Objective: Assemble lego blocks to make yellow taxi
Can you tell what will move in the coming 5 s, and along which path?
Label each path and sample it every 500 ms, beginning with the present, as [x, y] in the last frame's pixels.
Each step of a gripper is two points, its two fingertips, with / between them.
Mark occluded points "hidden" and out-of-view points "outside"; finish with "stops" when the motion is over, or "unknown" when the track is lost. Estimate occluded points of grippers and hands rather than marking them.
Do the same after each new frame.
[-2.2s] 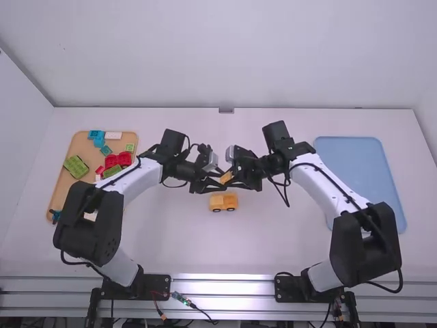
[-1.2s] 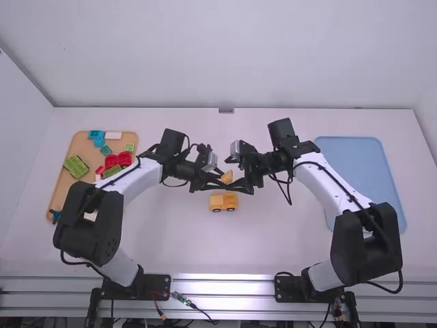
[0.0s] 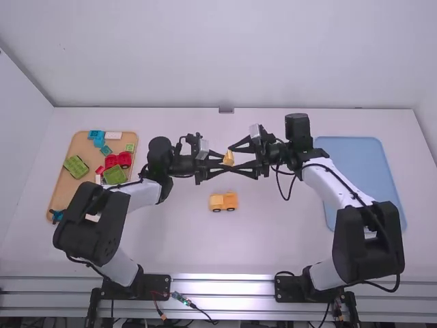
yellow curved lego block: [229, 159] [229, 157] [229, 157] [229, 156] [230, 154] [239, 161] [249, 178] [256, 198] [256, 197] [254, 204] [256, 201]
robot's left gripper: [229, 159]/[230, 165] [229, 158]/[230, 164] [229, 158]/[230, 164] [229, 158]/[230, 166] [227, 149]/[231, 173] [219, 160]/[228, 176] [202, 143]/[217, 162] [195, 136]/[211, 155] [191, 135]/[209, 153] [190, 133]/[210, 148] [192, 133]/[211, 148]
robot's right gripper: [231, 169]/[229, 150] [227, 166]/[226, 152] [227, 164]/[227, 153] [227, 162]/[227, 154] [227, 162]/[227, 154] [234, 157]/[237, 151] [247, 178]/[252, 172] [249, 196]/[256, 193] [250, 192]/[258, 193] [255, 200]/[259, 206] [255, 190]/[260, 208]

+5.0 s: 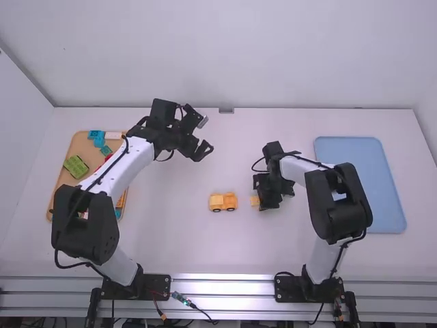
robot's left gripper: [192, 133]/[211, 148] [193, 132]/[212, 147] [193, 133]/[212, 148] [192, 133]/[211, 149] [200, 140]/[212, 163] [214, 166]/[214, 193] [215, 177]/[216, 205] [214, 184]/[216, 210] [217, 187]/[218, 212] [225, 193]/[225, 219] [225, 190]/[226, 213]
robot's right gripper: [255, 190]/[260, 208] [253, 185]/[261, 210] [255, 166]/[275, 185] [268, 167]/[295, 169] [254, 173]/[270, 158] [249, 185]/[258, 158] [253, 197]/[262, 170] [252, 207]/[256, 181] [254, 210]/[256, 184] [254, 205]/[254, 186] [254, 206]/[254, 189]

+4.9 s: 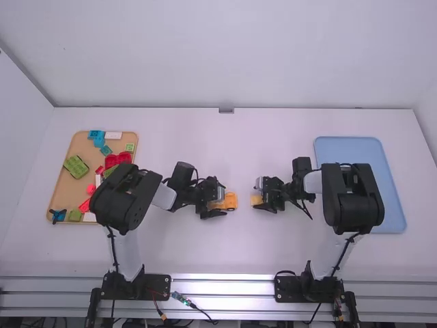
yellow curved lego block: [257, 201] [257, 201] [254, 198] [250, 195] [241, 194] [232, 195] stops
robot's right gripper: [254, 206]/[254, 188] [254, 206]/[254, 191] [254, 202]/[254, 195] [254, 202]/[254, 195] [239, 196]/[239, 188] [230, 198]/[230, 191] [229, 199]/[229, 192] [228, 202]/[228, 194] [228, 203]/[228, 195] [228, 203]/[228, 195] [227, 199]/[227, 192]

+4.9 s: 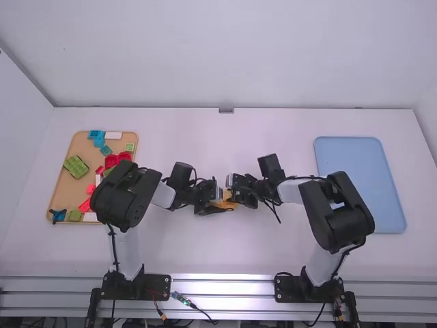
robot's left gripper: [224, 195]/[225, 209] [224, 193]/[225, 207] [224, 193]/[225, 208] [224, 192]/[225, 207] [224, 192]/[225, 207] [224, 192]/[225, 207] [224, 193]/[225, 207] [224, 193]/[225, 207] [224, 192]/[225, 207] [224, 187]/[226, 212] [216, 181]/[220, 203]
robot's right gripper: [227, 199]/[227, 192] [227, 201]/[227, 193] [227, 203]/[227, 193] [226, 201]/[227, 186] [227, 192]/[227, 192] [224, 195]/[224, 195] [223, 198]/[223, 198] [224, 196]/[224, 196] [242, 175]/[246, 166] [251, 181]/[271, 165] [251, 179]/[271, 163]

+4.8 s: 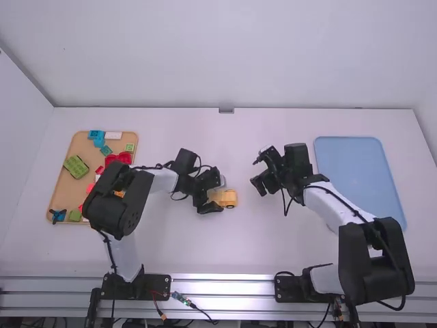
robot's left gripper: [220, 186]/[222, 209] [203, 162]/[211, 184] [137, 140]/[164, 142] [112, 168]/[139, 163] [98, 179]/[128, 174] [101, 184]/[121, 181] [104, 188]/[130, 184] [105, 193]/[125, 189] [108, 199]/[126, 196] [109, 201]/[126, 199] [109, 202]/[128, 200]
robot's right gripper: [251, 180]/[271, 164] [250, 177]/[271, 161] [250, 175]/[271, 159] [249, 164]/[271, 148] [249, 162]/[271, 145] [251, 153]/[274, 137] [254, 152]/[277, 137] [254, 148]/[277, 133] [254, 144]/[278, 129] [254, 139]/[278, 123] [254, 140]/[278, 124]

